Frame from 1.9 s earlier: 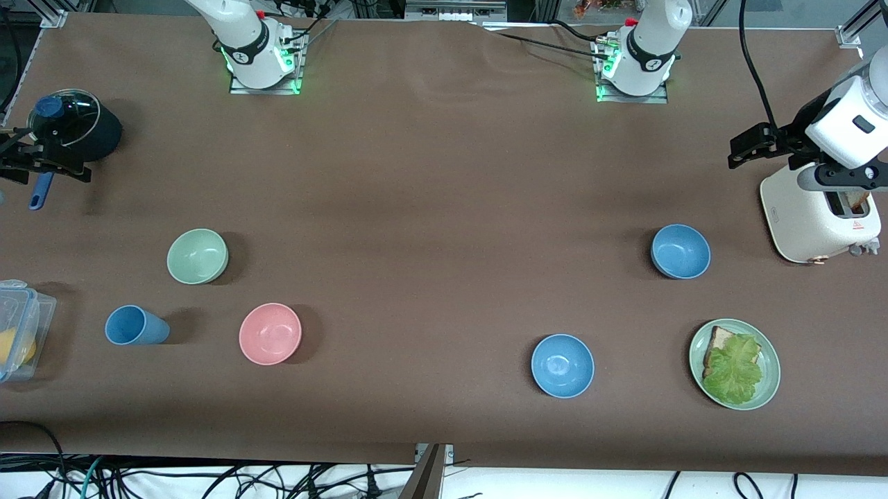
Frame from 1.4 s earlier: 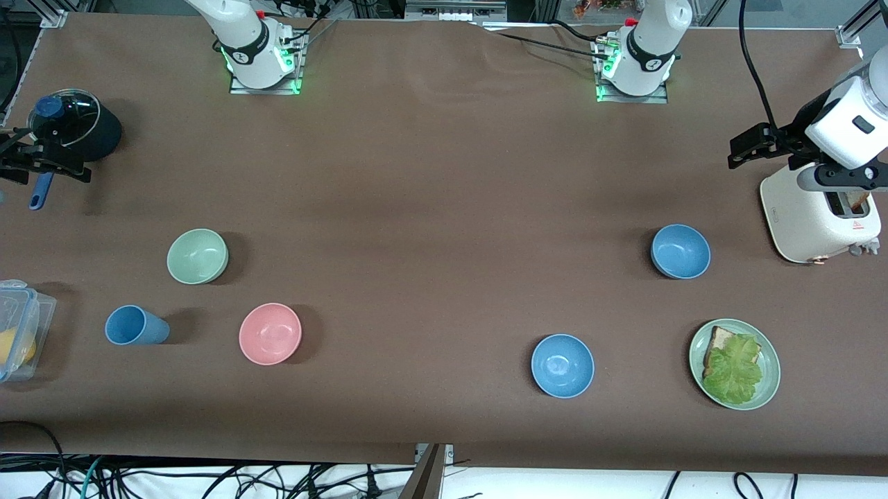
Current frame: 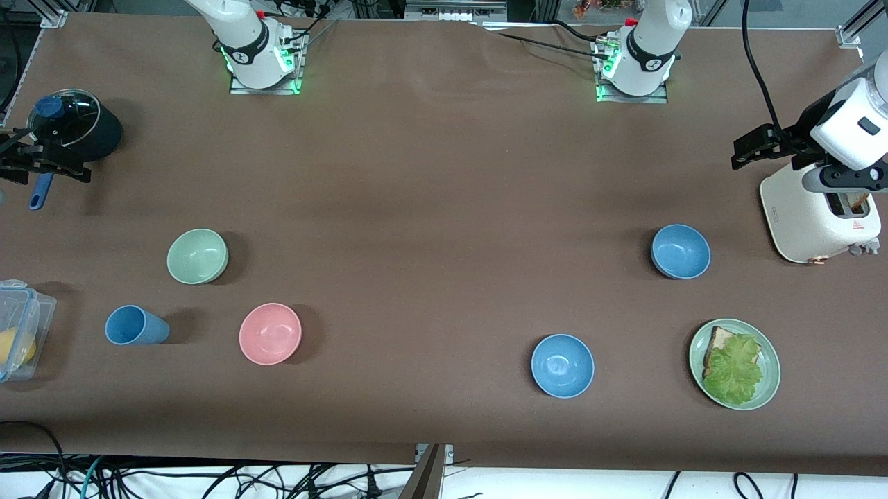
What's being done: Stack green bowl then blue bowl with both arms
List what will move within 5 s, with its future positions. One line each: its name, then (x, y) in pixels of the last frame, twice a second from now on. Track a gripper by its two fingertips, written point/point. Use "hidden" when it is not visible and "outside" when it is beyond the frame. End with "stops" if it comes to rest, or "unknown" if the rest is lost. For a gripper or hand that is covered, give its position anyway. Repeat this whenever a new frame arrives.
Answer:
green bowl: (197, 256) (197, 256) (197, 256) (197, 256) (197, 256) (197, 256) (197, 256) (196, 254) (204, 255) (248, 264) (341, 255)
robot's left gripper: (735, 163)/(790, 163) (735, 163)/(790, 163) (735, 163)/(790, 163) (735, 163)/(791, 163) (735, 163)/(791, 163) (735, 164)/(791, 163) (735, 164)/(791, 163) (738, 169)/(793, 168) (778, 186)/(829, 181) (773, 190)/(821, 185) (751, 204)/(796, 198)
robot's right gripper: (28, 179)/(86, 177) (31, 181)/(88, 179) (35, 193)/(88, 194) (62, 219)/(106, 221) (109, 233)/(143, 235) (132, 238)/(164, 240) (151, 248)/(180, 249) (166, 251)/(181, 251) (176, 257)/(177, 257) (223, 262)/(224, 262) (331, 246)/(333, 246)

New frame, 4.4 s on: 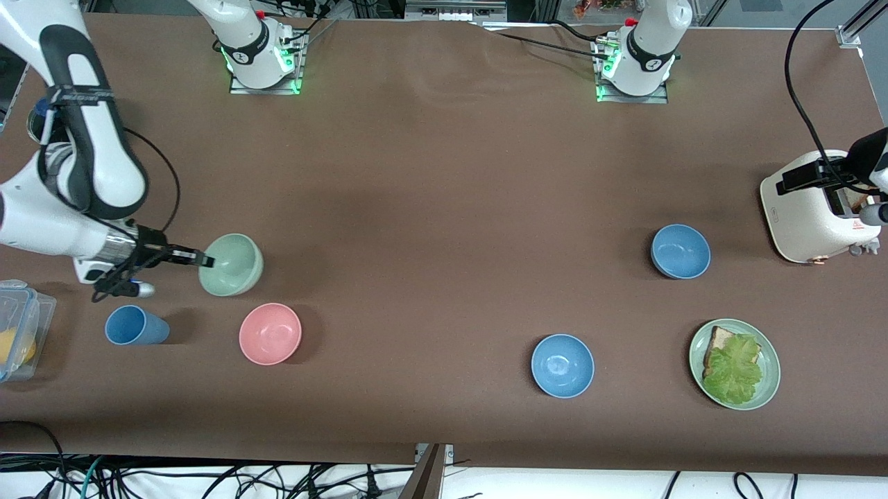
green bowl: (230, 265) (332, 257) (386, 244) (441, 230) (460, 226) stops
blue bowl: (680, 251) (680, 251) (680, 251) (680, 251) (680, 251) (678, 250) (676, 248) (673, 247) (628, 237) (535, 232) (473, 234)
robot's left gripper: (779, 189)/(828, 184) (751, 201)/(796, 195) (722, 222)/(762, 217) (694, 234)/(731, 230) (689, 242)/(725, 238) (687, 250)/(717, 247) (695, 251)/(700, 251) (694, 248)/(697, 248) (648, 240)/(650, 240) (551, 235)/(553, 235) (486, 236)/(488, 235)
robot's right gripper: (209, 262)/(210, 263) (311, 251)/(312, 251) (397, 228)/(399, 229) (433, 219)/(435, 219) (435, 219)/(439, 220) (404, 233)/(434, 242) (290, 250)/(335, 247) (163, 237)/(212, 233) (107, 217)/(158, 217) (56, 206)/(111, 207) (42, 195)/(97, 196)

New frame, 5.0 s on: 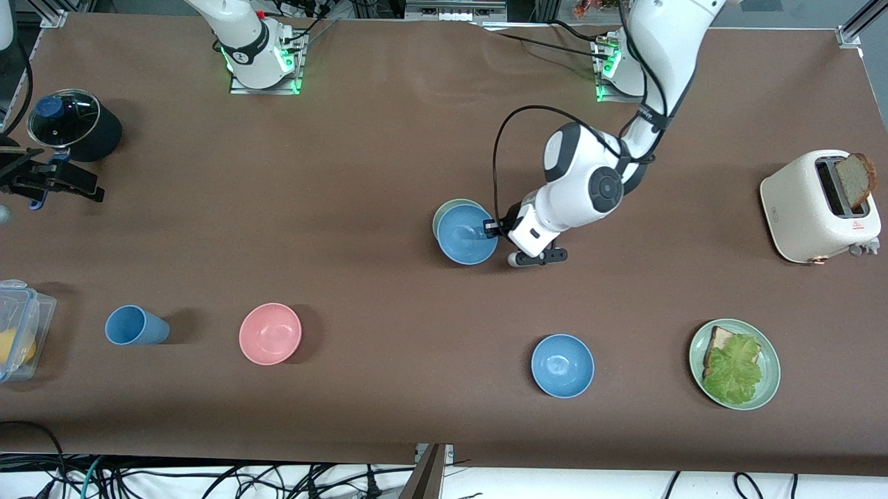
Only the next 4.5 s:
robot's left gripper: (484, 236)/(486, 236) (478, 231)/(480, 231) (485, 227)/(487, 227) (489, 227)/(491, 227) (487, 226)/(489, 226) (483, 226)/(485, 226) (478, 227)/(487, 228) (475, 234)/(509, 234) (582, 224)/(620, 220) (693, 182)/(741, 179)

